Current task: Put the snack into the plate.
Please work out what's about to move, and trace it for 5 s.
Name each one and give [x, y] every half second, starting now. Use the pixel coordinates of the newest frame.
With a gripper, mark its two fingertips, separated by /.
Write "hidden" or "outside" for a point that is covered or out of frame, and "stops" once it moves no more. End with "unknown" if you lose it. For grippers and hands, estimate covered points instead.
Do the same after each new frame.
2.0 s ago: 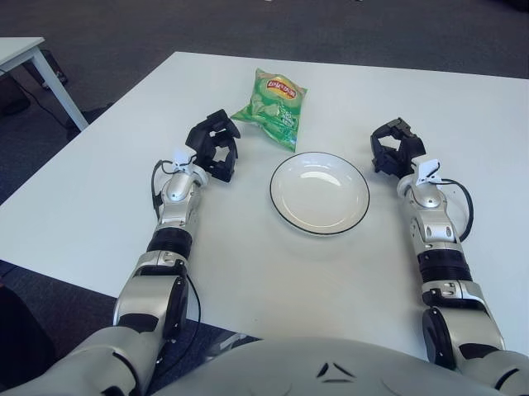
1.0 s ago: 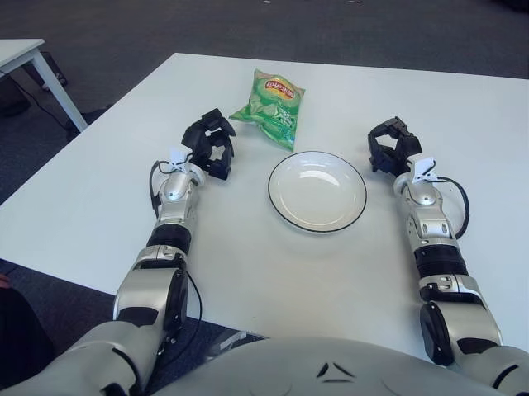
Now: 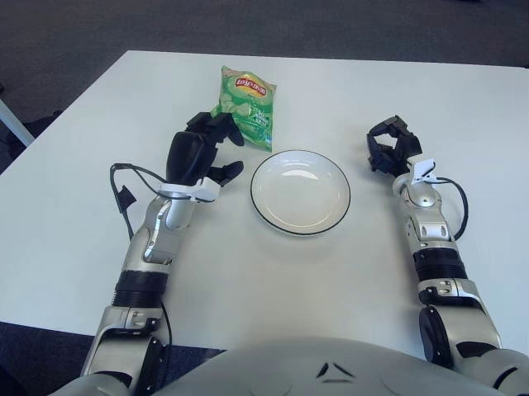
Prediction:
left gripper: [242, 164]/[242, 144] [243, 144]/[238, 116] [247, 135]/[253, 90] [244, 136]/[263, 83] [238, 142]/[270, 89] [235, 149]/[273, 96] [236, 156]/[272, 105] [238, 148]/[271, 95] [241, 141]/[270, 85] [242, 142]/[267, 88] [244, 142]/[263, 90]

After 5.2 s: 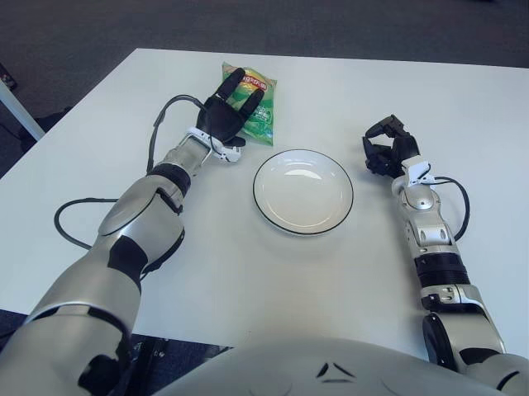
green Lay's chip bag: [247, 102] [245, 100] [238, 100] [232, 103] [228, 106] [226, 104] [221, 94] [216, 83] [215, 71] [217, 68] [235, 90]
left gripper: [245, 143]/[262, 92] [241, 143]/[254, 94] [237, 142]/[247, 97] [234, 140]/[245, 102] [231, 136]/[244, 99] [227, 130]/[239, 98] [219, 122]/[229, 88] [211, 113]/[219, 79] [207, 106]/[214, 69] [206, 109]/[212, 70] [210, 126]/[224, 94]
right gripper: [363, 138]/[365, 135] [363, 140]/[365, 137] [362, 141]/[365, 138] [359, 142]/[362, 140] [357, 143]/[359, 140] [355, 142]/[358, 141] [354, 141]/[357, 139] stops

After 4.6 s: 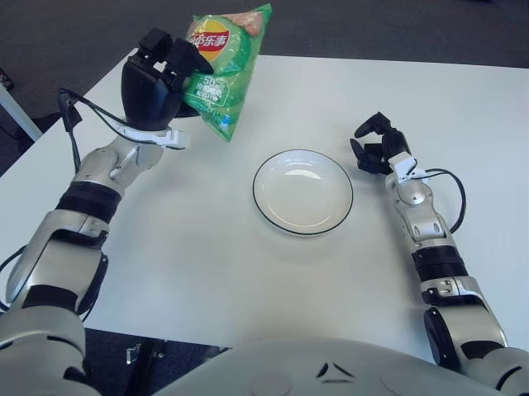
green Lay's chip bag: [217, 68] [239, 96] [258, 119] [281, 143] [304, 162] [316, 173] [318, 182] [319, 189] [318, 192] [317, 189] [311, 183]
left gripper: [206, 111]/[212, 71] [211, 130]/[227, 100] [229, 146]/[248, 120] [247, 161]/[269, 143] [262, 172]/[290, 165] [272, 179]/[304, 176] [276, 187]/[309, 178] [278, 196]/[312, 182] [279, 205]/[311, 190] [277, 204]/[309, 187] [272, 207]/[309, 186]

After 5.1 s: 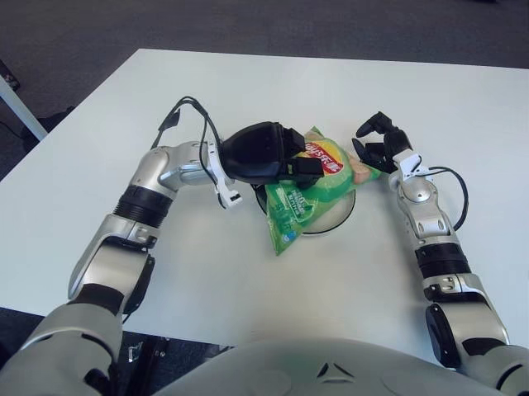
green Lay's chip bag: [309, 181] [302, 175] [300, 173] [307, 176] [309, 178] stops
left gripper: [271, 208]/[309, 186] [245, 202]/[296, 178] [227, 201]/[294, 173] [224, 208]/[310, 171] [221, 206]/[320, 161] [212, 200]/[313, 148] [209, 181]/[296, 117] [206, 156]/[259, 87] [193, 145]/[212, 97] [185, 140]/[196, 120] [187, 142]/[188, 127]

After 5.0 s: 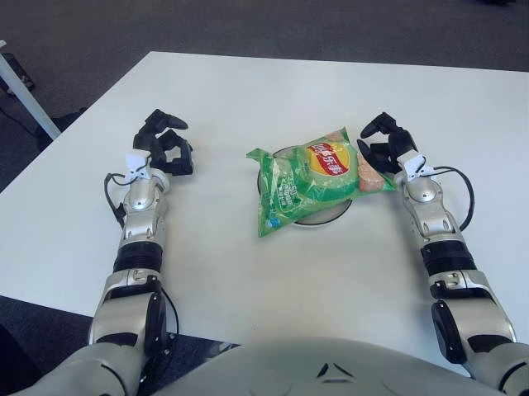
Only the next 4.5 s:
left gripper: [187, 142]/[188, 127] [194, 139]/[197, 132] [198, 139]/[200, 135] [211, 145]/[215, 139] [214, 146]/[219, 141] [217, 146]/[224, 142] stops
right gripper: [358, 139]/[361, 137] [361, 139]/[365, 136] [369, 135]/[374, 134] [392, 130]/[396, 132] [398, 130]/[402, 132] [403, 130]/[407, 132] [399, 131]/[403, 133] [395, 134]/[398, 134] stops

